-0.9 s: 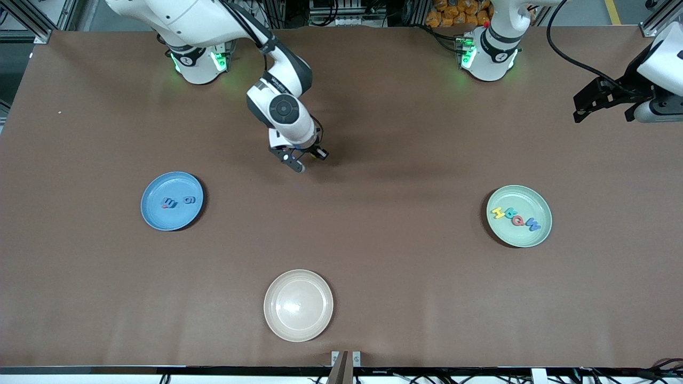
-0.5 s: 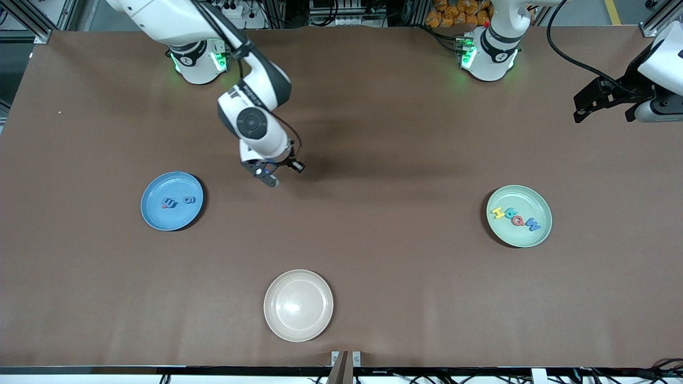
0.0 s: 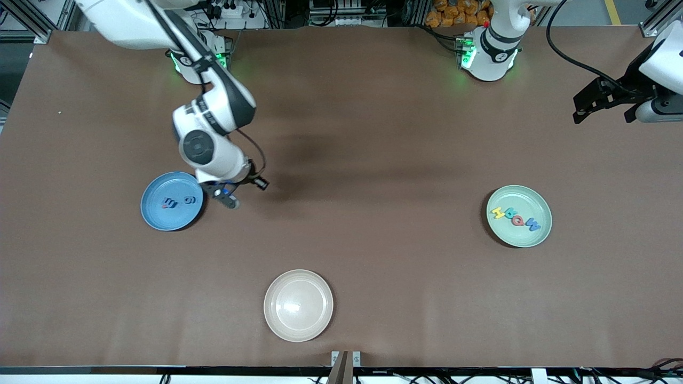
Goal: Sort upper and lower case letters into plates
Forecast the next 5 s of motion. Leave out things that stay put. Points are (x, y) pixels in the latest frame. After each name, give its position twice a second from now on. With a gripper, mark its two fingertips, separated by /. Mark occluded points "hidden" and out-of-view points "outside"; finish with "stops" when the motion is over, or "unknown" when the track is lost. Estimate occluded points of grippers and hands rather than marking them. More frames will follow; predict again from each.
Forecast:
robot's right gripper: (254, 178)/(261, 182) (210, 192)/(217, 196) (169, 200)/(177, 203) (156, 202)/(163, 204) (152, 201)/(171, 208) (138, 202)/(166, 212) (107, 192)/(139, 202) (75, 184)/(112, 193) (36, 169)/(76, 178) (54, 165)/(95, 172) (62, 161)/(103, 168)

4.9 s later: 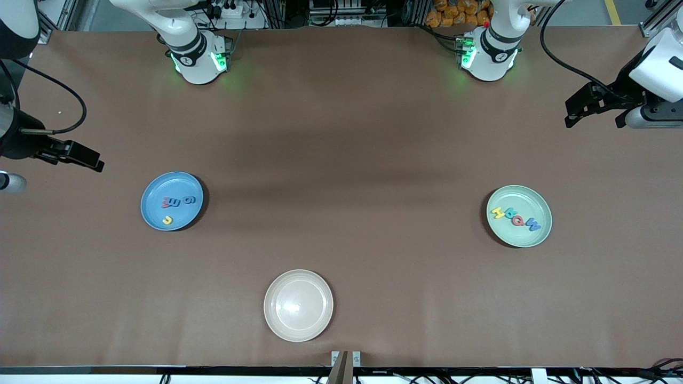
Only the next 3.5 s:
robot's right gripper: (61, 161)/(101, 168) (67, 161)/(107, 167) (68, 161)/(108, 167) (68, 162)/(108, 168) (67, 163)/(108, 169) (79, 162)/(120, 166) (83, 151)/(124, 154) (84, 151)/(125, 154)

